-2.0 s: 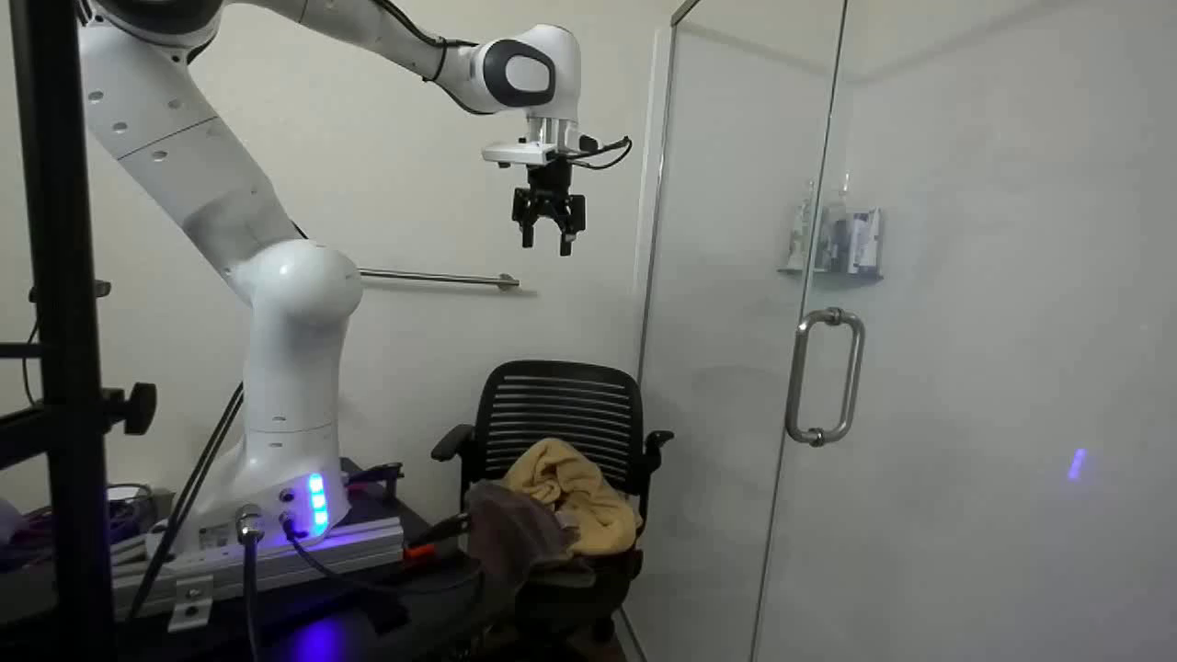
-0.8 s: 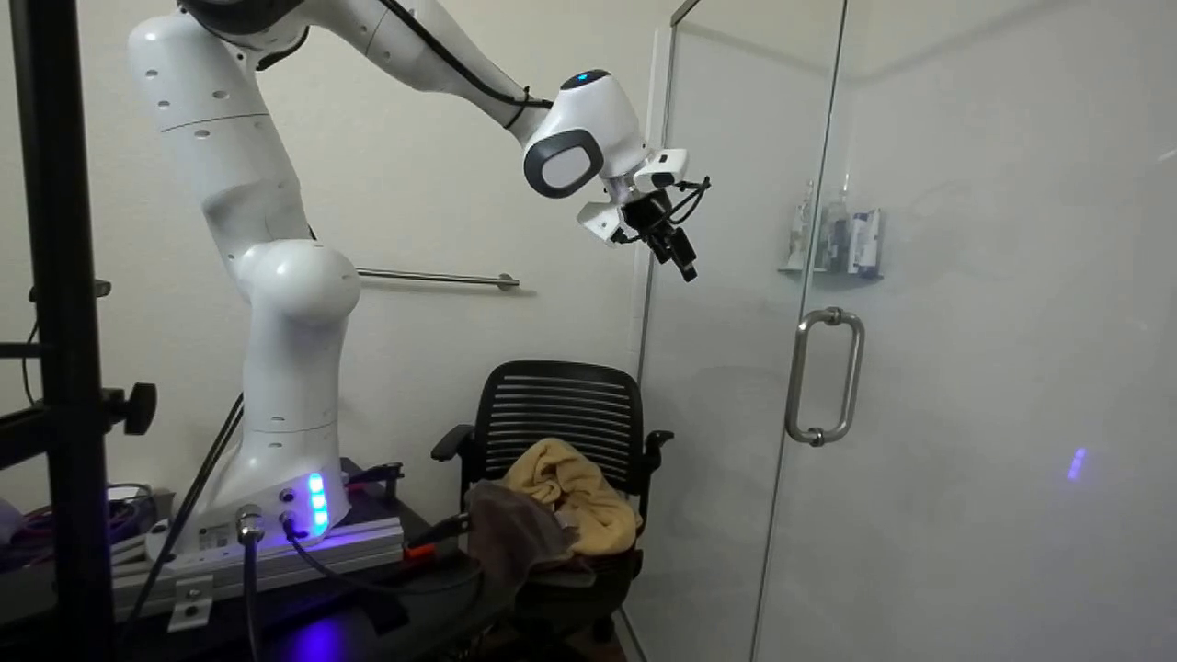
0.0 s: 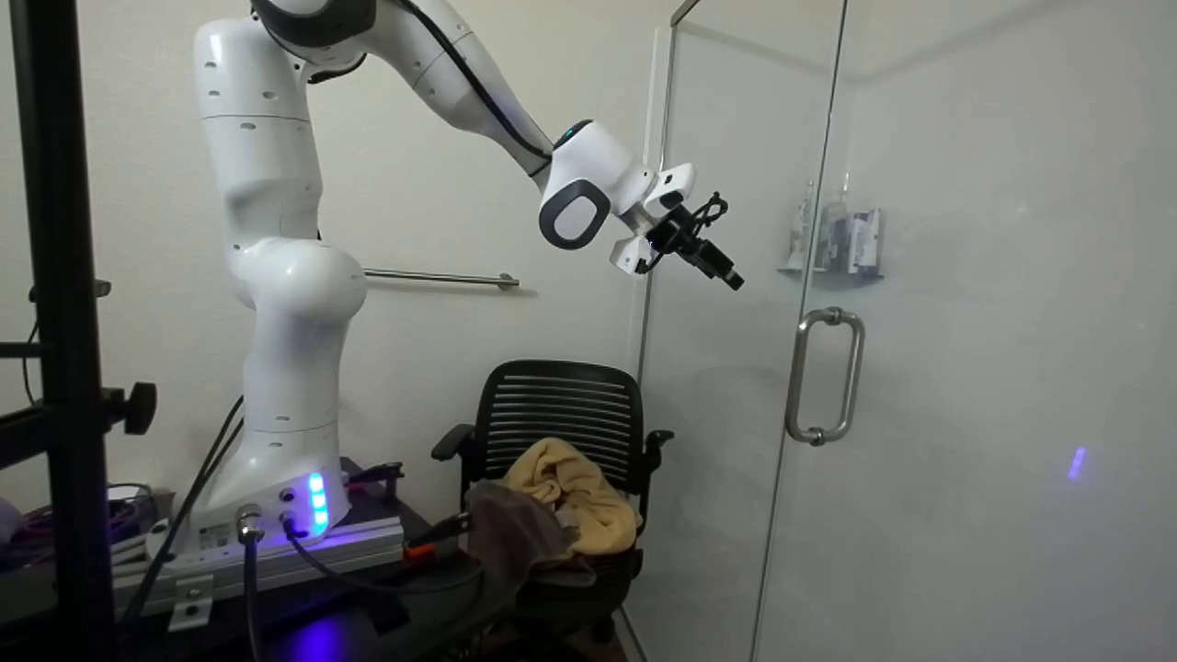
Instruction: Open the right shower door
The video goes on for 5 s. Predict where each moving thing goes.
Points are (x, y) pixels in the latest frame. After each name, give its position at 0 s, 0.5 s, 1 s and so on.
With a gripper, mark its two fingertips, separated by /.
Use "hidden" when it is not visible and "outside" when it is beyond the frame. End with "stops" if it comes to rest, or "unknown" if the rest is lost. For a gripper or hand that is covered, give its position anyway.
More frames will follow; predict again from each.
gripper: (739, 284)/(715, 276) (798, 321)/(770, 323) (803, 321)/(776, 322) (810, 274)/(788, 268) (839, 303)/(816, 303) (829, 317)/(807, 314) (820, 325)/(798, 322) (818, 334)/(798, 330) (819, 334)/(810, 332) stops

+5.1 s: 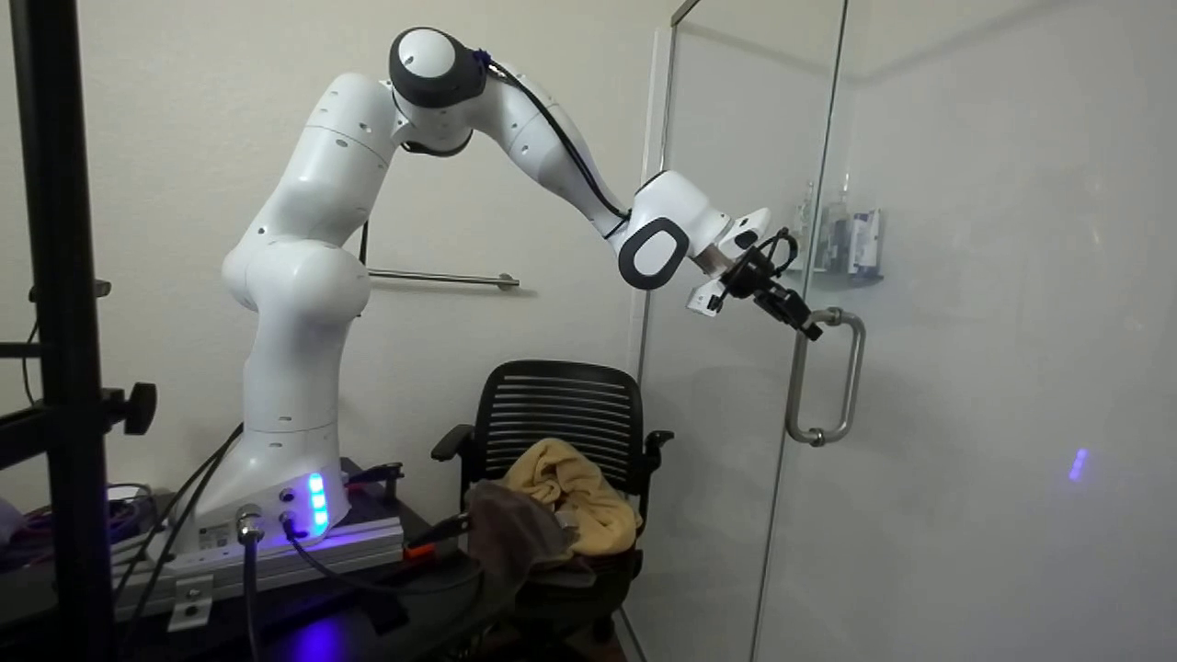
glass shower door with metal handle: (989, 338) (987, 338) (976, 338) (961, 338) (941, 337) (923, 336) (912, 336) stops
gripper: (817, 335)/(810, 334) (813, 332)/(806, 331) (794, 332)/(786, 331) (765, 334)/(756, 332) (727, 336)/(716, 333) (696, 334)/(685, 332) (681, 332)/(669, 331) (679, 253)/(658, 257) (652, 164)/(617, 182) (626, 192)/(585, 191) (536, 157)/(494, 153)

